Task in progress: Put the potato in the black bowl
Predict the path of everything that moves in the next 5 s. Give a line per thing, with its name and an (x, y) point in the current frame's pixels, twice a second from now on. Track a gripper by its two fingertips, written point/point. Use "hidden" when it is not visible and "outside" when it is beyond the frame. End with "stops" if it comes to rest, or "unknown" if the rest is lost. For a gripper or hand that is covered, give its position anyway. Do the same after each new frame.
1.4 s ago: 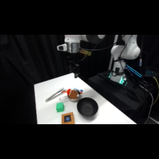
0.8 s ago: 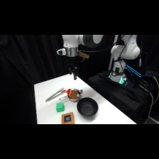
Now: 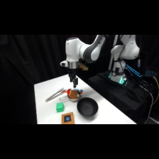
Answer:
brown potato plush with red hat: (72, 94) (72, 94) (72, 94) (72, 94) (71, 93) (70, 89) (78, 87) (83, 92) (89, 99) (89, 103) (87, 104)
black robot gripper: (75, 87)/(71, 82) (76, 93)/(72, 87) (77, 96)/(73, 91) (75, 96)/(73, 93) (74, 94)/(73, 92) (73, 89)/(72, 87) (80, 87)/(79, 86) (86, 93)/(85, 91) (93, 99)/(92, 97) (93, 103)/(89, 98) (92, 103)/(85, 96)

